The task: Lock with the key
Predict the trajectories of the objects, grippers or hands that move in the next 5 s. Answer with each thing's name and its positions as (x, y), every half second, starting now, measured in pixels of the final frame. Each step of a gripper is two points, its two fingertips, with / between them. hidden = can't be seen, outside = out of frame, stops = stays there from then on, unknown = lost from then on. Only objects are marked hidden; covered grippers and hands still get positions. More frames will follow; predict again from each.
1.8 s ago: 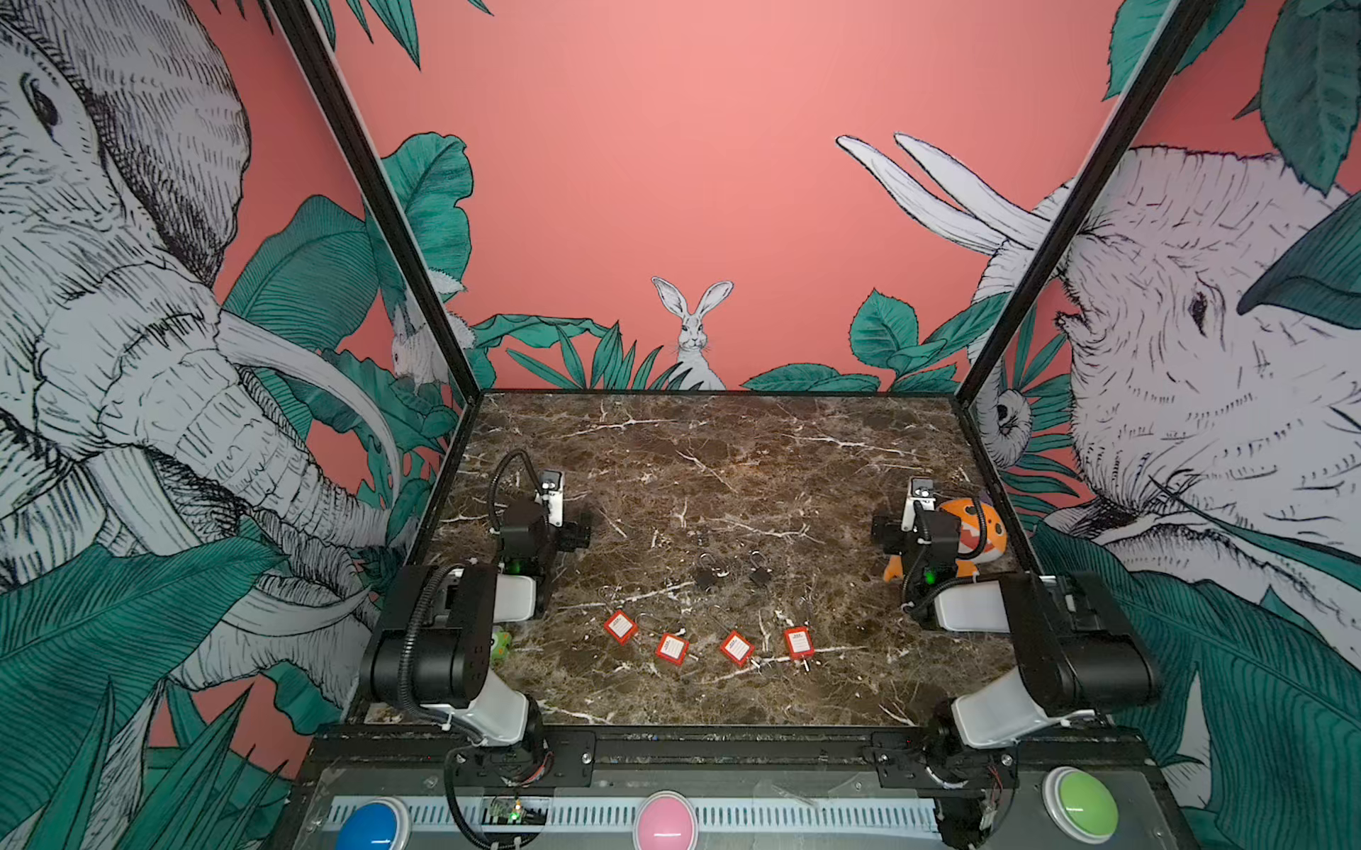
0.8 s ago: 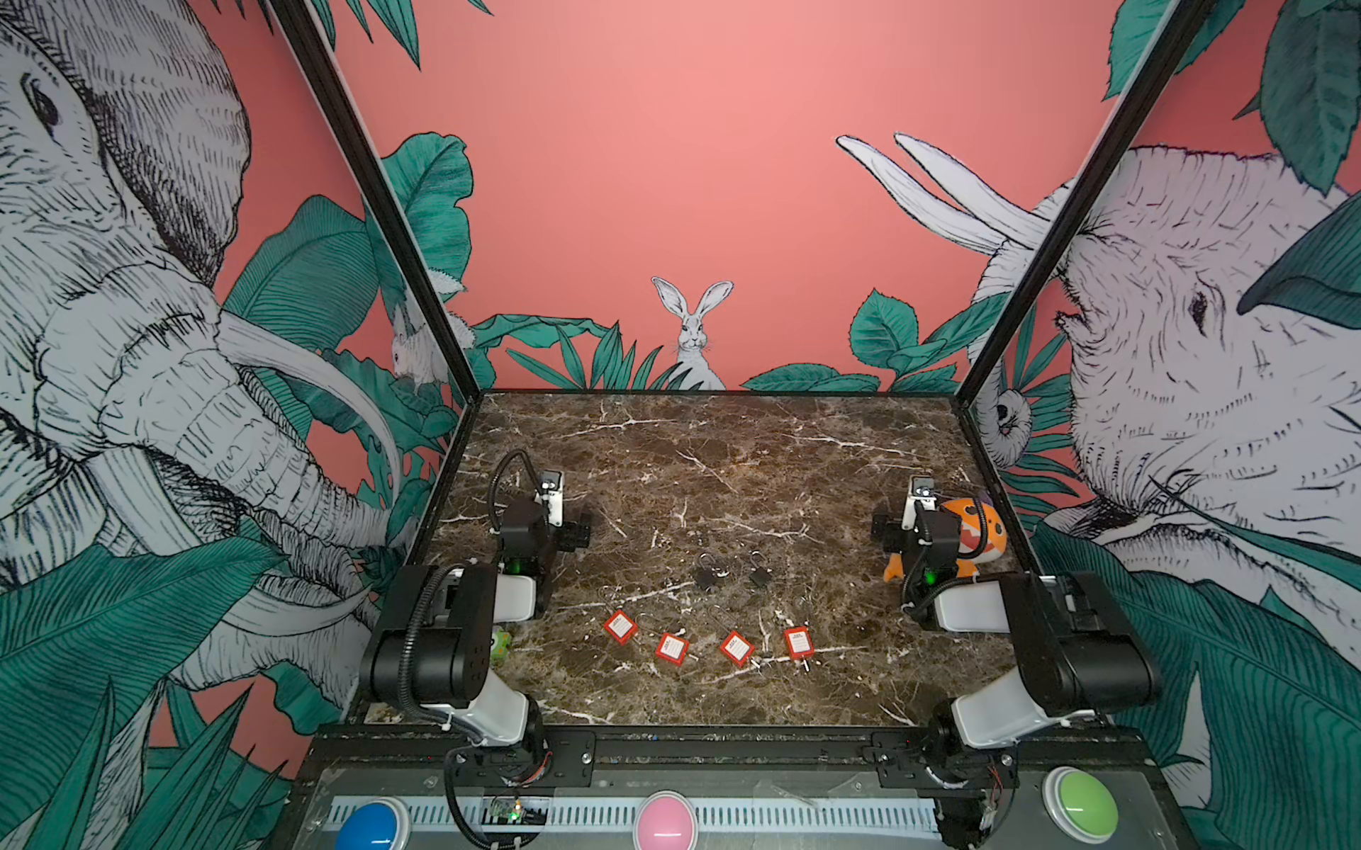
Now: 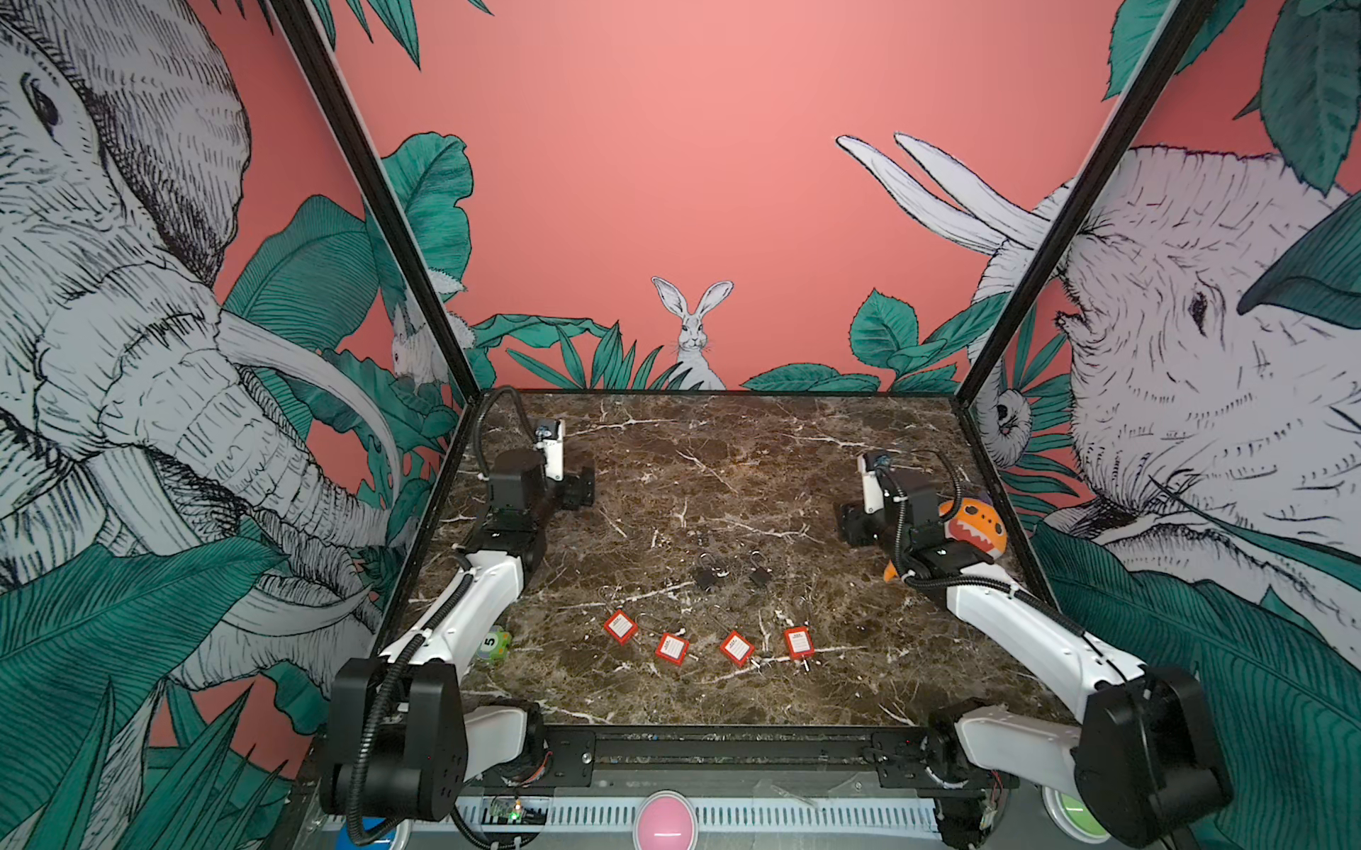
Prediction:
red padlock: (797, 640) (797, 640) (797, 640) (790, 621) (782, 602) (777, 571) (768, 543) (766, 540) (774, 531) (785, 521) (793, 512)
robot's left gripper: (548, 458)/(594, 464) (611, 452)/(652, 465) (621, 454)/(662, 468) (621, 456)/(663, 470) (621, 459)/(663, 474) (676, 474)/(698, 505) (717, 488)/(722, 517) (737, 510)/(738, 521) (742, 517)/(742, 518) (756, 500)/(756, 500) (762, 508)/(762, 508)
robot's right gripper: (834, 506)/(869, 503) (800, 597)/(833, 591) (788, 637)/(821, 629) (787, 649)/(814, 640) (791, 645)/(807, 638) (777, 579)/(787, 564) (772, 552)/(777, 533) (770, 553)/(774, 534) (770, 547)/(776, 513) (804, 523)/(812, 490) (797, 527)/(800, 508)

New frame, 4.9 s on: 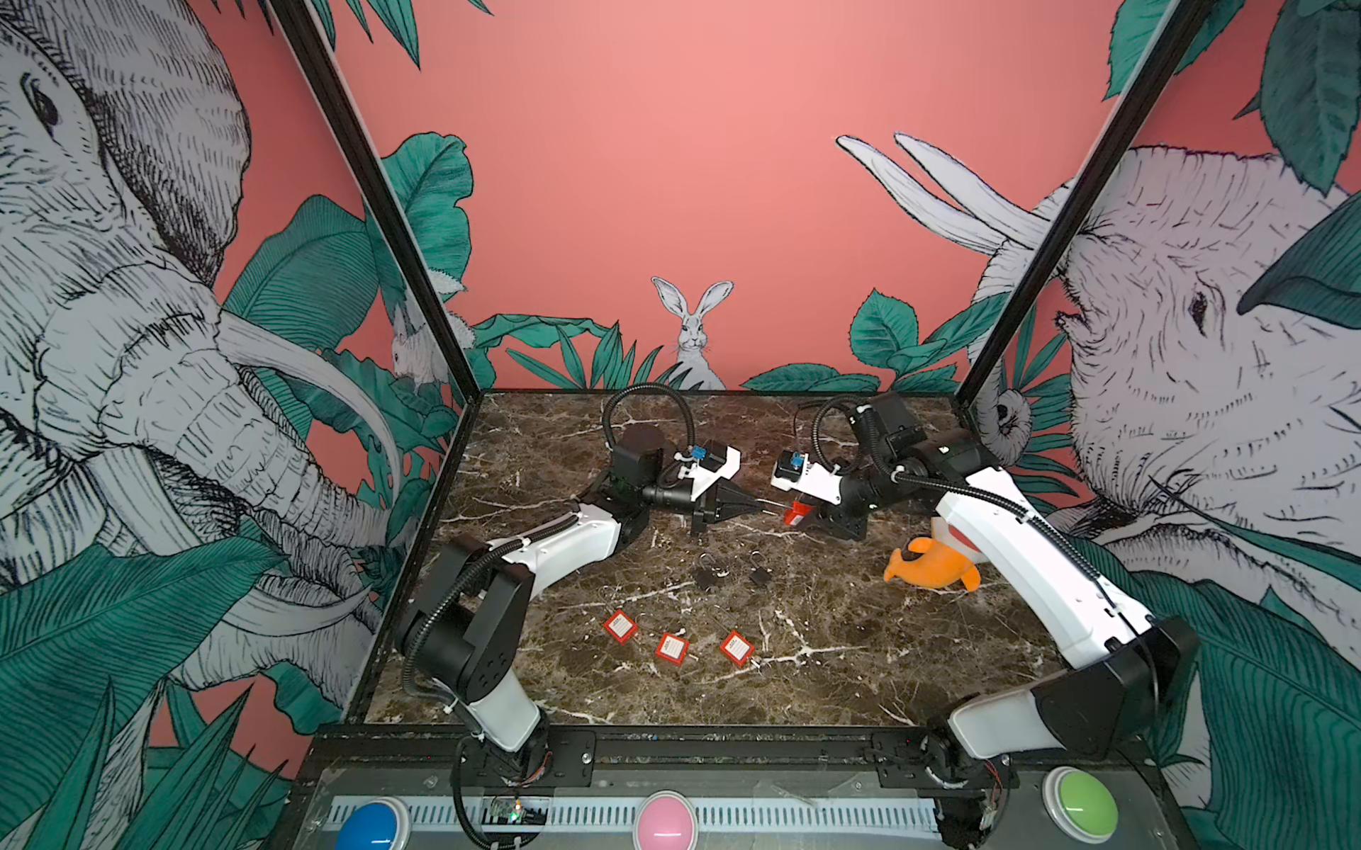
red padlock: (793, 512) (791, 513) (790, 513) (796, 504) (802, 488) (807, 484) (813, 486) (817, 487) (819, 491) (818, 497) (812, 501)
robot's left gripper: (763, 507)/(763, 507) (761, 509)/(761, 510) (771, 510)/(771, 510) (776, 497)/(776, 498) (772, 473)/(772, 473) (778, 473)/(778, 473) (784, 479)/(784, 480) stops
robot's right gripper: (797, 527)/(801, 506) (796, 527)/(797, 517) (792, 523)/(792, 514) (793, 514)/(796, 502) (834, 498)/(848, 466) (832, 501)/(840, 485) (829, 503)/(835, 489) (830, 504)/(832, 498) (836, 506)/(837, 501) (835, 512)/(835, 512) (833, 516)/(833, 516)

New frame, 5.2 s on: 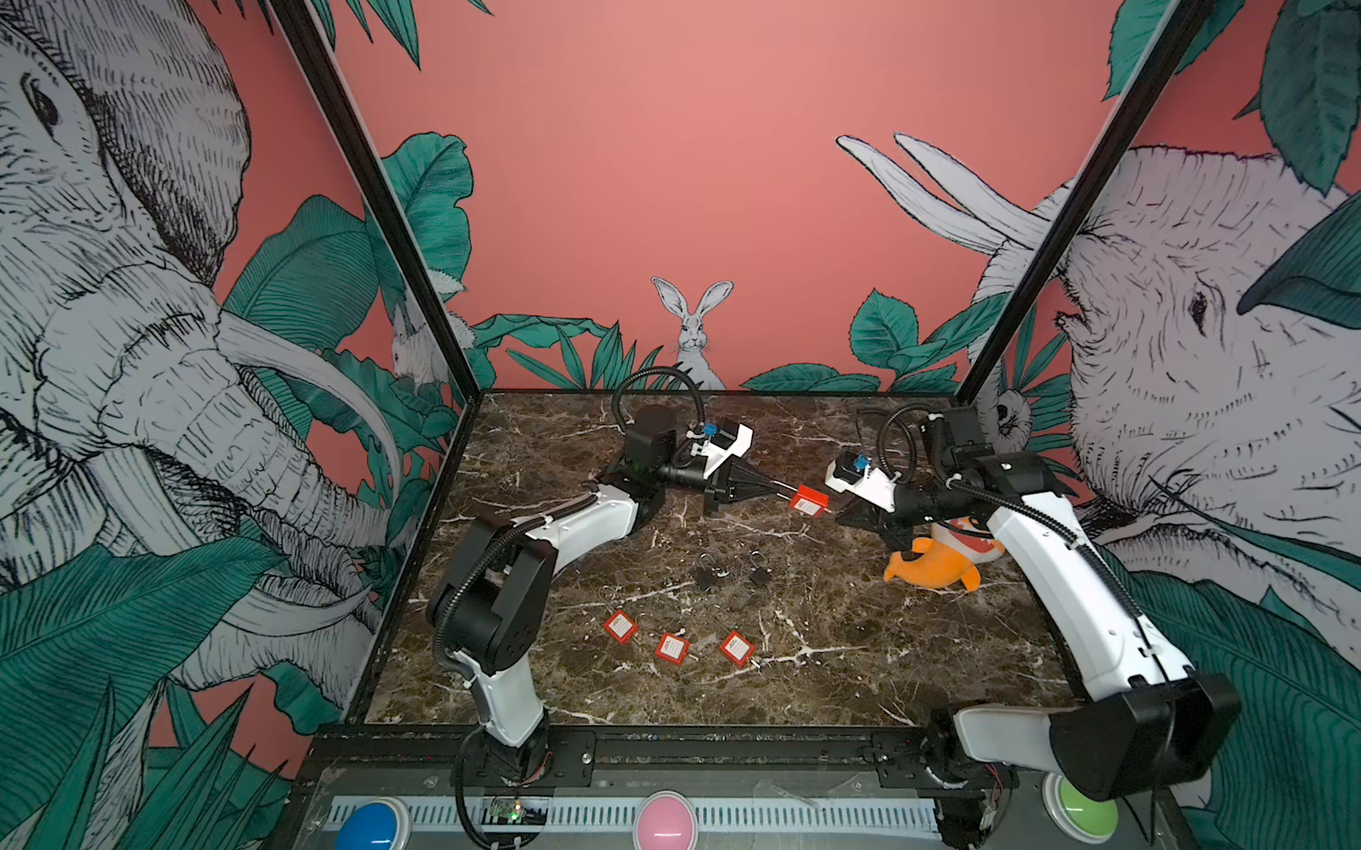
red padlock: (808, 501) (800, 474) (805, 493) (808, 525) (800, 555) stops
robot's left gripper: (775, 485)/(775, 486) (770, 463)/(770, 464) (785, 472)/(785, 472) (797, 510)/(797, 510) (793, 538)/(793, 539) (794, 538)/(794, 540) (794, 529)/(796, 536) (786, 509)/(791, 520) (729, 463)/(739, 475) (724, 476)/(735, 488) (724, 462)/(736, 474)
robot's right gripper: (836, 520)/(836, 520) (850, 533)/(850, 533) (874, 521)/(874, 521) (873, 524)/(873, 524) (866, 532)/(866, 532) (856, 534)/(857, 534) (849, 534)/(849, 534) (839, 540)/(839, 540) (813, 565)/(813, 565) (812, 567)/(814, 567) (819, 541)/(835, 539)

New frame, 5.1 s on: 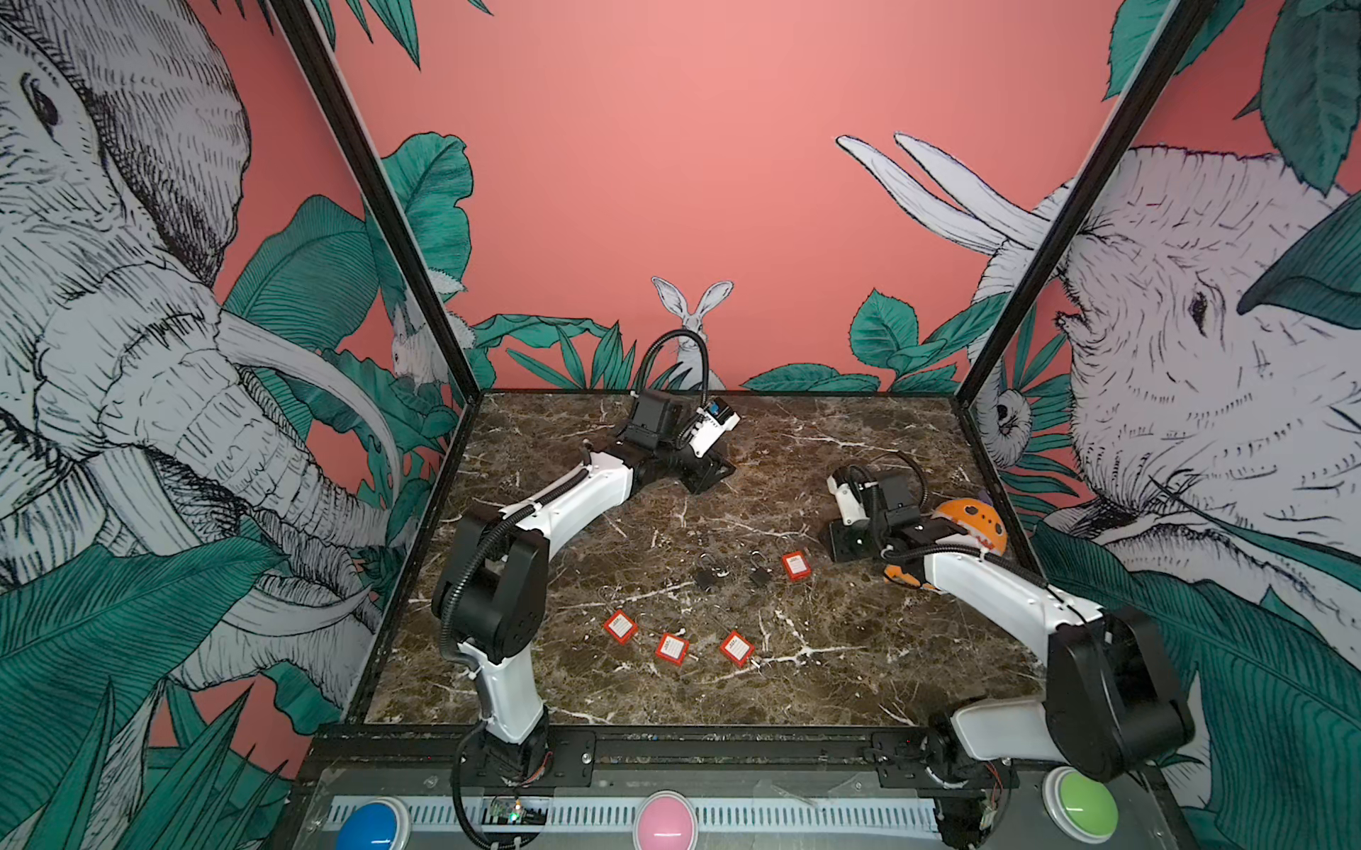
small black padlock: (759, 576) hidden hidden hidden hidden hidden hidden (764, 539) (767, 545) stops
robot's left gripper: (720, 457)/(731, 468) (694, 458)/(707, 467) (690, 461)/(704, 470) (690, 460)/(704, 469) (692, 458)/(705, 466) (696, 465)/(708, 475) (708, 505)/(712, 527) (743, 516)/(740, 537) (750, 513)/(748, 532) (759, 524)/(757, 540) (767, 538)/(764, 548)
robot's right gripper: (816, 537)/(831, 535) (751, 576)/(766, 567) (749, 584)/(767, 573) (747, 584)/(763, 573) (751, 583)/(761, 575) (749, 580)/(757, 571) (766, 540)/(771, 530) (767, 543)/(770, 532) (767, 553)/(770, 542) (768, 561)/(771, 551) (769, 564)/(772, 555)

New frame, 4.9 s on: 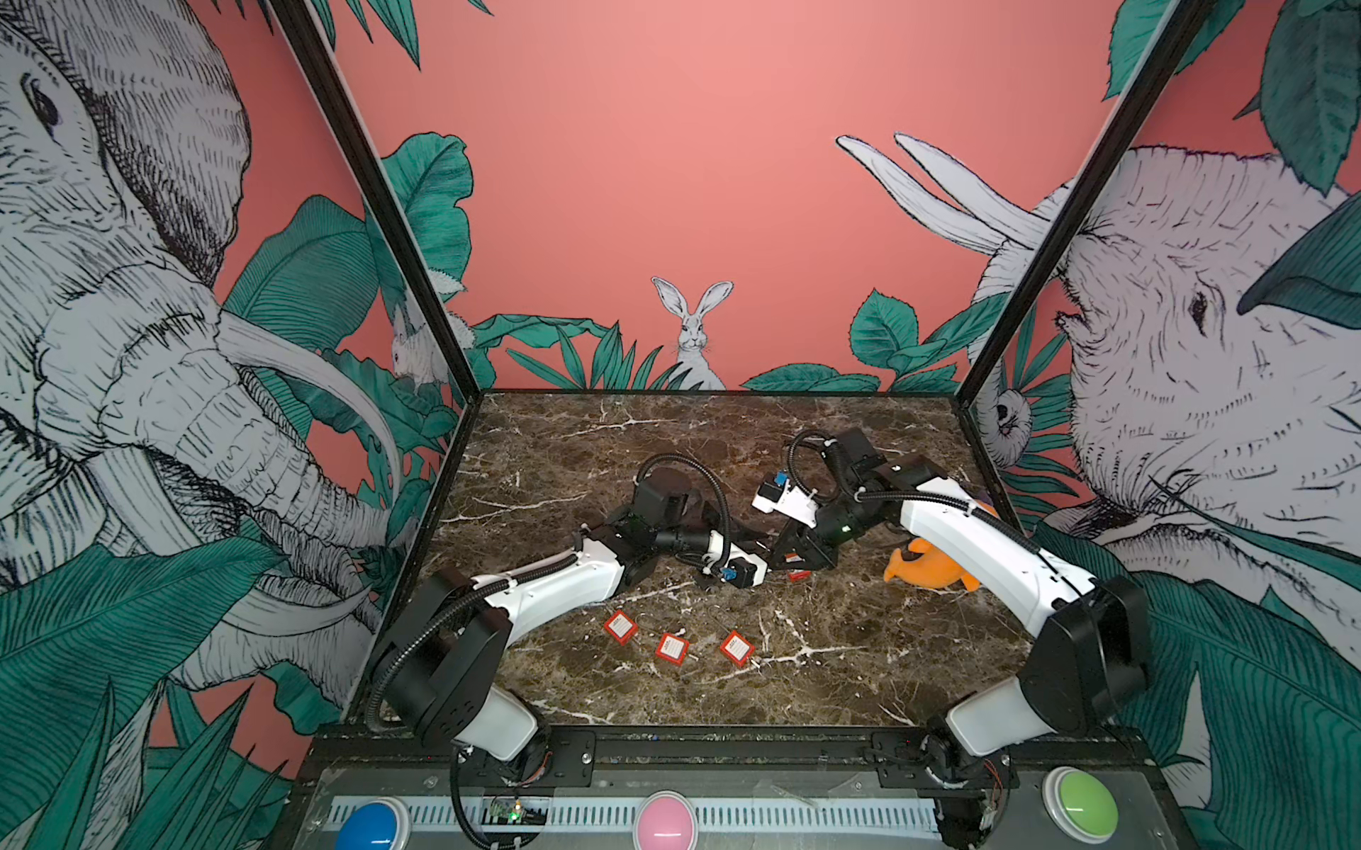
robot's left gripper: (766, 537)/(763, 549) (766, 548)/(765, 548) (759, 540)/(758, 541) (749, 540)/(749, 541) (750, 537)/(750, 538) (755, 535)/(755, 536) (753, 539)/(753, 540) (740, 525)/(739, 546) (740, 530)/(739, 544) (740, 547)/(740, 548) (741, 550)/(741, 551)
robot's right gripper: (769, 565)/(771, 555) (772, 565)/(774, 555) (780, 534)/(786, 516) (777, 546)/(784, 527) (767, 550)/(769, 533) (760, 558)/(761, 550) (761, 553)/(762, 549) (760, 553)/(761, 548) (753, 553)/(753, 549) (750, 556)/(750, 552) (762, 573)/(763, 550)

